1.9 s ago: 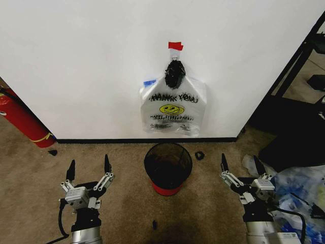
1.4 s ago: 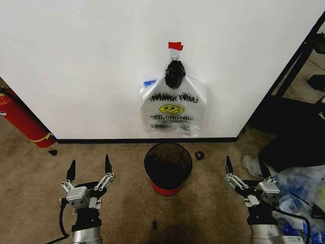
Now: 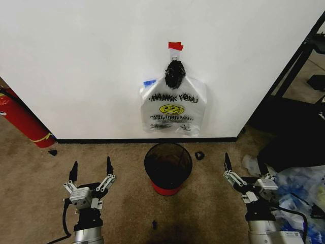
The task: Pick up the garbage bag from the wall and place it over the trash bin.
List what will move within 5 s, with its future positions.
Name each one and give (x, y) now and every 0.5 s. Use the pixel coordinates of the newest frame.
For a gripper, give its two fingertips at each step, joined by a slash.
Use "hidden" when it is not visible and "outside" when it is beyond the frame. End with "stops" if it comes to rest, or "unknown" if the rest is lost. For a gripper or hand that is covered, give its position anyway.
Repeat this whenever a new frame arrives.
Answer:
translucent smiley plastic bag: (174, 105) (174, 105) (174, 105) (174, 105) (174, 105) (174, 105) (174, 105) (174, 105) (174, 106) (176, 109) (179, 113)
pile of crumpled clear and blue plastic bags: (295, 201) (295, 202) (295, 202) (295, 203) (295, 203) (297, 206) (300, 209) (300, 212) stops
robot's left gripper: (77, 162)/(107, 157) (76, 163)/(106, 158) (81, 163)/(110, 159) (69, 166)/(100, 160) (61, 170)/(94, 162) (60, 170)/(93, 162) (59, 169)/(92, 161) (58, 169)/(92, 161) (60, 169)/(94, 161) (63, 168)/(96, 161) (70, 167)/(102, 160)
robot's right gripper: (255, 157)/(228, 156) (250, 154)/(224, 153) (238, 138)/(215, 138) (200, 109)/(180, 113) (183, 88)/(163, 94) (179, 82)/(163, 86) (176, 82)/(169, 84) (176, 81)/(175, 81) (181, 91)/(181, 91) (185, 108)/(185, 108) (194, 122)/(194, 122)

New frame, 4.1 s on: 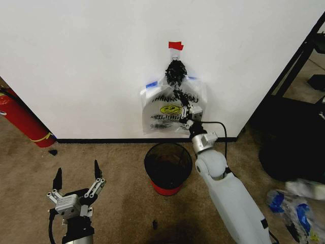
translucent smiley plastic bag: (175, 107) (177, 110) (179, 114) (189, 111) (194, 113) (197, 119) (196, 121) (194, 120) (188, 118) (179, 117) (178, 117)
pile of crumpled clear and blue plastic bags: (300, 210) (300, 211) (300, 213) (305, 212) (312, 194) (313, 186) (319, 174) stops
robot's left gripper: (61, 169)/(94, 161) (65, 168)/(98, 160) (72, 167)/(103, 160) (74, 165)/(104, 159) (75, 165)/(105, 160) (75, 165)/(105, 159) (75, 165)/(105, 160) (76, 166)/(106, 160) (84, 157)/(115, 155) (121, 144)/(146, 151) (164, 117)/(188, 129)
robot's right gripper: (182, 96)/(182, 96) (186, 111)/(186, 111) (197, 125)/(197, 125) (207, 136)/(207, 136) (214, 151)/(213, 151) (218, 170)/(218, 170) (219, 184)/(219, 184) (222, 192)/(222, 192) (218, 166)/(217, 166) (197, 151)/(197, 151) (196, 150)/(196, 150)

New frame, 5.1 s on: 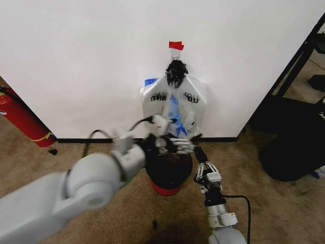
translucent smiley plastic bag: (179, 117) (180, 117) (180, 117) (180, 117) (180, 117) (178, 120) (174, 121) (172, 120) stops
robot's left gripper: (175, 120)/(198, 133) (181, 119)/(202, 133) (178, 120)/(196, 132) (173, 123)/(182, 129) (177, 123)/(177, 123) (175, 128)/(175, 128) (176, 131)/(176, 131) (169, 129)/(169, 129) (168, 129)/(168, 129) stops
robot's right gripper: (199, 150)/(199, 150) (202, 153)/(202, 153) (204, 153)/(204, 153) (203, 152)/(203, 152) (205, 152)/(205, 152) (211, 153)/(204, 154) (225, 138)/(206, 142) (203, 120)/(185, 127) (188, 117)/(171, 125) (174, 121)/(165, 124) (168, 123)/(168, 123)

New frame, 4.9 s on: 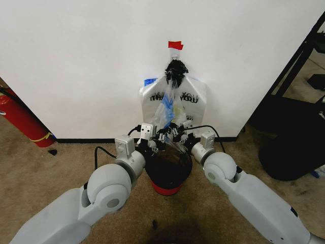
translucent smiley plastic bag: (169, 120) (175, 122) (180, 126) (182, 136) (182, 135) (170, 139) (163, 144) (165, 150) (170, 153) (171, 158) (170, 163)
robot's left gripper: (167, 128)/(167, 128) (162, 130)/(162, 130) (158, 137)/(158, 137) (152, 155)/(152, 155) (139, 153)/(140, 153) (132, 143)/(132, 143) (137, 149)/(137, 149) (138, 160)/(138, 160) (145, 162)/(145, 162) (147, 167)/(147, 167) (143, 173)/(143, 173)
robot's right gripper: (168, 123)/(168, 123) (184, 118)/(184, 118) (210, 115)/(210, 115) (219, 132)/(219, 132) (226, 126)/(225, 126) (207, 124)/(207, 124) (193, 135)/(193, 135) (196, 144)/(196, 144) (199, 146)/(199, 146) (198, 155)/(197, 155) (201, 159)/(201, 159)

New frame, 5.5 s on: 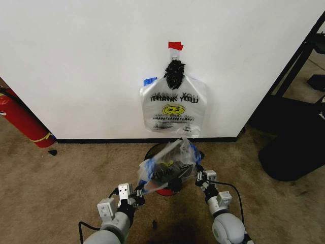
translucent smiley plastic bag: (170, 167) (170, 170) (169, 172) (169, 172) (169, 172) (169, 172) (170, 173) (168, 175) stops
robot's left gripper: (143, 185)/(143, 185) (144, 189)/(144, 189) (143, 182)/(143, 182) (145, 186)/(145, 186) (144, 188)/(144, 188) (144, 187)/(147, 187) (138, 194)/(153, 194) (124, 176)/(148, 175) (117, 144)/(141, 146) (139, 137)/(157, 144) (156, 136)/(170, 146)
robot's right gripper: (197, 165)/(197, 165) (197, 166)/(197, 166) (194, 163)/(194, 163) (196, 162)/(196, 162) (195, 160)/(195, 161) (199, 160)/(197, 160) (218, 163)/(206, 165) (245, 166)/(223, 166) (253, 168)/(225, 169) (261, 175)/(231, 175) (268, 174)/(237, 173)

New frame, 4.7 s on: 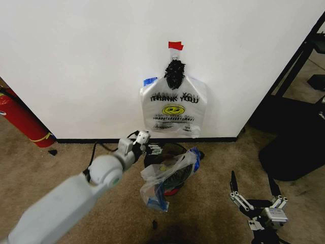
black mesh trash bin with red base: (168, 168) (168, 168) (168, 168) (168, 168) (169, 168) (166, 163) (162, 166) (161, 171) stops
robot's left gripper: (148, 133)/(164, 142) (156, 136)/(168, 146) (155, 138)/(164, 147) (157, 144)/(161, 147) (159, 147)/(159, 147) (149, 148)/(149, 148) (139, 158)/(140, 158) (139, 164)/(139, 164) (141, 166)/(141, 165) (128, 163)/(137, 161) (143, 149)/(163, 152)
robot's right gripper: (265, 175)/(234, 174) (269, 174)/(237, 173) (271, 169)/(239, 167) (273, 161)/(241, 158) (270, 164)/(239, 161) (266, 167)/(236, 164) (261, 170)/(232, 168) (262, 173)/(233, 171) (266, 171)/(236, 168) (261, 172)/(232, 170) (260, 174)/(233, 171)

